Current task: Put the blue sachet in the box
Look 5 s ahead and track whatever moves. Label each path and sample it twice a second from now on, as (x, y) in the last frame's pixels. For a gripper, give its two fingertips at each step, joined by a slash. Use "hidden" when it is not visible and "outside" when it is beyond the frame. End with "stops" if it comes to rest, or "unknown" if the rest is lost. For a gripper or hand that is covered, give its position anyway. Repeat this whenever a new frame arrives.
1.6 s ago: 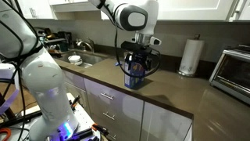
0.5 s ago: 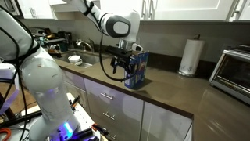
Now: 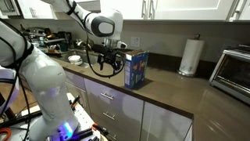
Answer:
gripper: (114, 75)/(102, 71) (109, 69)/(98, 67) (114, 66)/(104, 65) (116, 65)/(106, 65) (114, 67)/(104, 66) (111, 67)/(101, 68) (111, 64)/(102, 65) (116, 61)/(107, 63) (118, 62)/(110, 63) (119, 63)/(112, 64) (118, 63)/(114, 64)

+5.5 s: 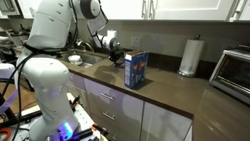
blue sachet: (117, 65) (114, 66) (110, 68) (109, 67) (109, 67) (109, 67) (110, 67) (110, 67) (108, 64) (105, 60) (106, 52)
gripper: (115, 64)/(115, 64) (112, 65)/(112, 65) (107, 66)/(107, 66) (105, 60)/(103, 60) (110, 62)/(104, 63) (111, 65)/(103, 66) (112, 67)/(106, 68) (111, 67)/(108, 68) (107, 67)/(106, 67) (105, 62)/(104, 62) (107, 53)/(106, 54)

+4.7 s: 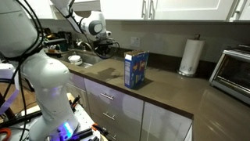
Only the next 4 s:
blue sachet: (104, 56) (108, 49) (112, 43) (118, 40) (123, 38) (128, 41) (134, 43) hidden hidden
gripper: (105, 58)/(104, 58) (109, 50)/(108, 50) (113, 44)/(111, 44) (118, 40)/(117, 40) (125, 39)/(123, 39) (131, 40)/(129, 40) (135, 44)/(134, 44) (138, 49)/(137, 49) (140, 50)/(135, 49)

